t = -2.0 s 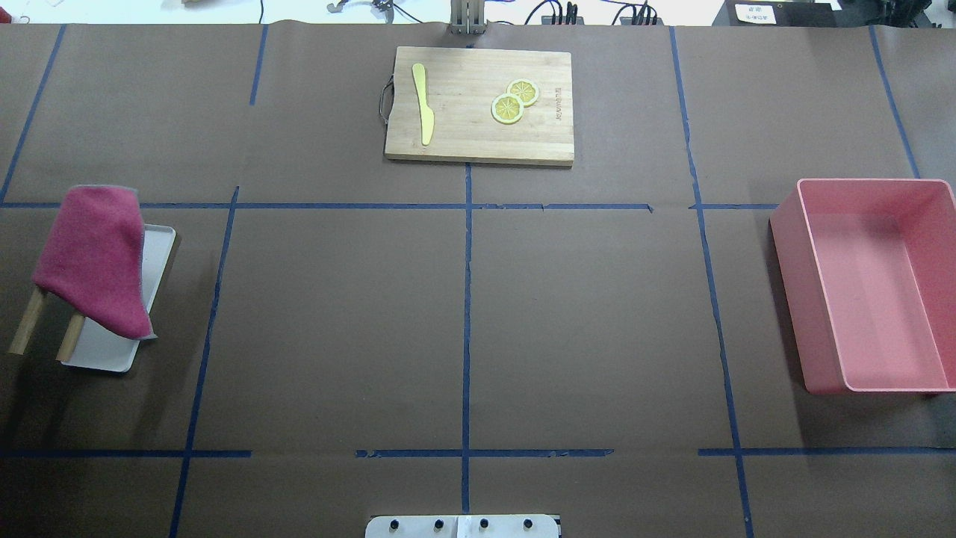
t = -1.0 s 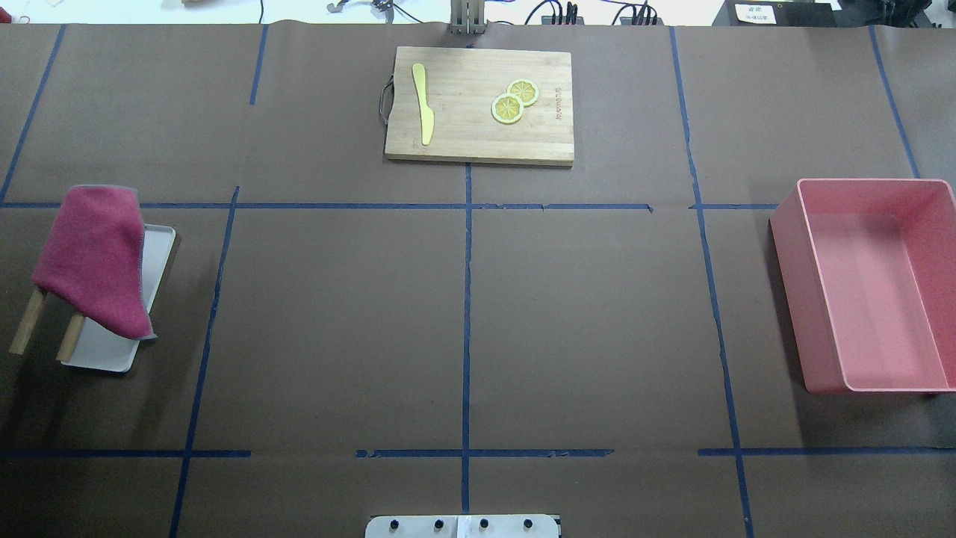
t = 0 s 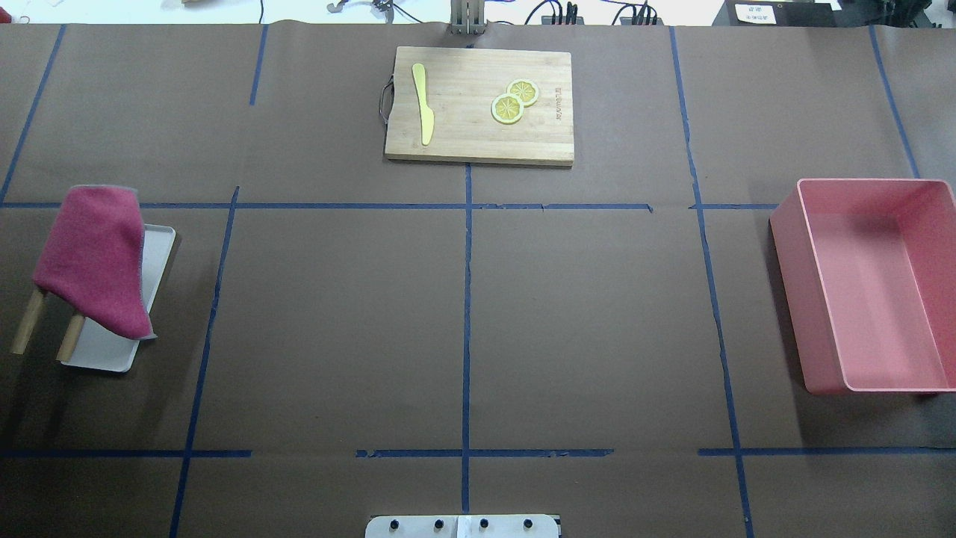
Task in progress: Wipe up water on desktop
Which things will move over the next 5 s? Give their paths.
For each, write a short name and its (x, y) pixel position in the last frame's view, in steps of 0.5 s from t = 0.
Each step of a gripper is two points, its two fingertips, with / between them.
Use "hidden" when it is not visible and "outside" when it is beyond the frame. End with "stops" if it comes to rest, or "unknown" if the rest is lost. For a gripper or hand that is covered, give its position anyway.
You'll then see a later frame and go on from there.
robot's left gripper: outside outside outside outside outside (11, 227)/(54, 221) (25, 233)/(63, 228) (37, 235)/(67, 231) (42, 237)/(69, 233) (53, 239)/(65, 238) (60, 245)/(61, 245)
robot's right gripper: outside outside outside outside outside outside (946, 182)/outside (933, 179)/outside stops

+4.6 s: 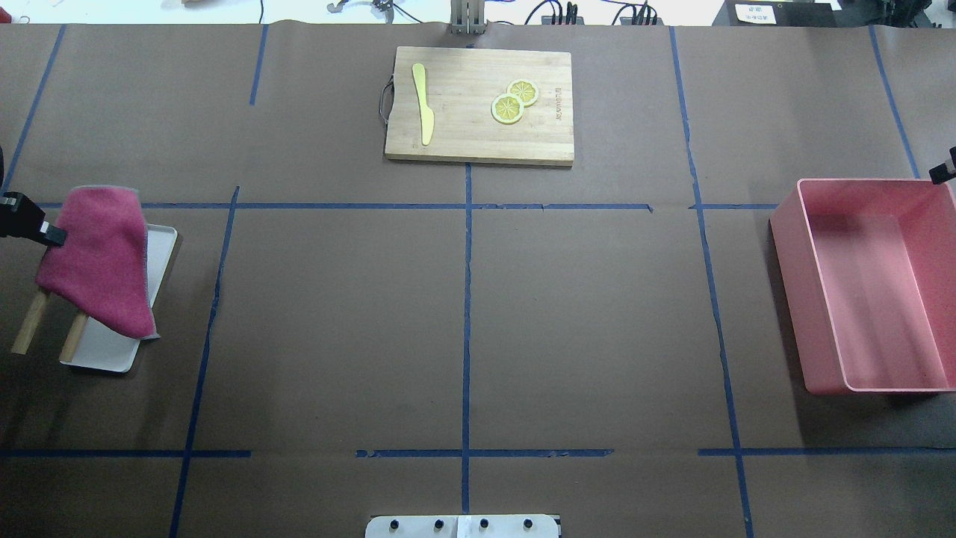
pink cloth: (99, 259) (94, 259) (89, 259) (89, 211) (125, 164) (228, 146) (319, 164) (401, 176) (452, 190) (467, 208) (470, 214)
robot's left gripper: (55, 241)/(65, 239) (61, 246)/(62, 246) (52, 243)/(53, 242) (32, 207)/(33, 207) (83, 125)/(84, 124) (193, 112)/(194, 111) (291, 132)/(292, 131) (374, 140)/(376, 138) (434, 155)/(435, 153) (449, 169)/(451, 167) (453, 171)/(454, 170)
robot's right gripper: (932, 180)/outside (932, 180)/outside (931, 179)/outside (904, 175)/(951, 176) (804, 169)/(852, 171) (650, 176)/(702, 176) (506, 201)/(565, 188) (454, 229)/(515, 206) (443, 238)/(504, 213) (443, 241)/(504, 215) (443, 245)/(502, 220)

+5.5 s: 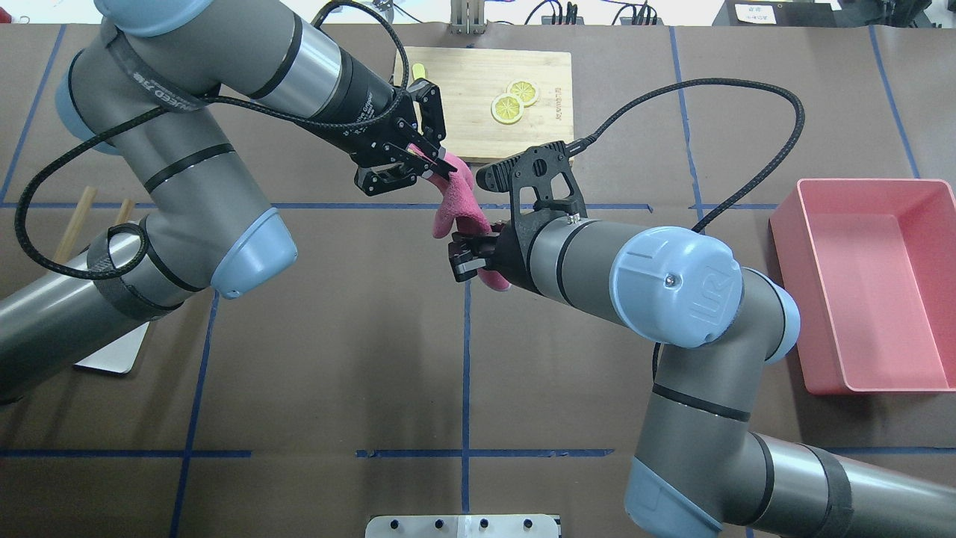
pink cloth: (466, 217) (465, 224) (465, 230) (512, 240) (559, 249) (589, 283) (585, 356) (569, 401) (577, 374) (602, 314) (638, 269)
robot's left gripper: (448, 174)/(450, 172) (447, 175)/(448, 173) (436, 187)/(455, 161) (390, 186)/(434, 126) (282, 165)/(329, 111) (167, 156)/(225, 117) (31, 179)/(96, 154) outside/(9, 184) outside outside outside
robot's right gripper: (451, 243)/(485, 228) (465, 235)/(466, 234) (463, 234)/(465, 233) (472, 228)/(474, 227) (534, 228)/(535, 227) (592, 263)/(594, 262) (580, 351)/(582, 351) (562, 398)/(564, 399) (571, 369)/(573, 370) (598, 299)/(600, 300) (652, 236)/(653, 236)

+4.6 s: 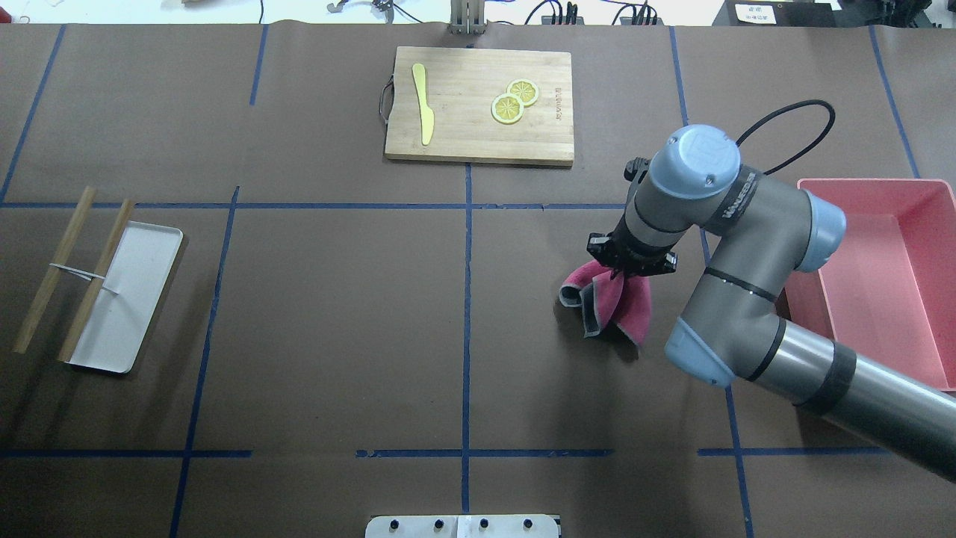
pink cloth: (609, 297) (649, 259) (628, 289) (593, 334) (559, 377) (580, 348) (617, 295) (644, 246) (690, 195) (834, 214) (901, 230)
robot's right gripper: (614, 277)/(616, 277) (657, 230)/(659, 230) (628, 261)/(629, 262) (570, 339)/(571, 340) (532, 395)/(534, 396) (558, 341)/(560, 342) (602, 273)/(604, 273) (630, 229)/(631, 230) (684, 177)/(686, 178) (839, 189)/(841, 189) (954, 229)/outside

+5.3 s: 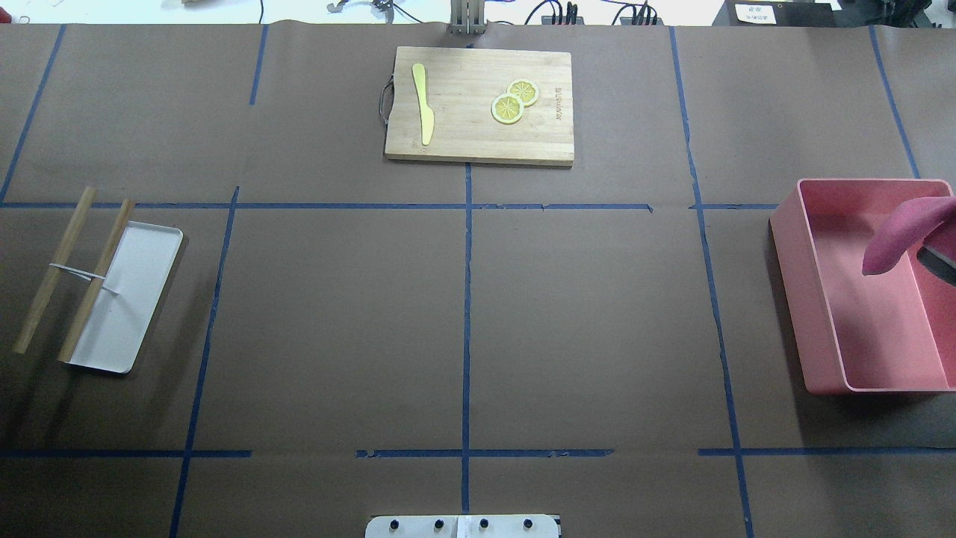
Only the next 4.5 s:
pink cloth: (926, 239) (862, 279) (854, 284) stops
robot's right gripper: outside (951, 227)/outside outside outside outside outside outside stops

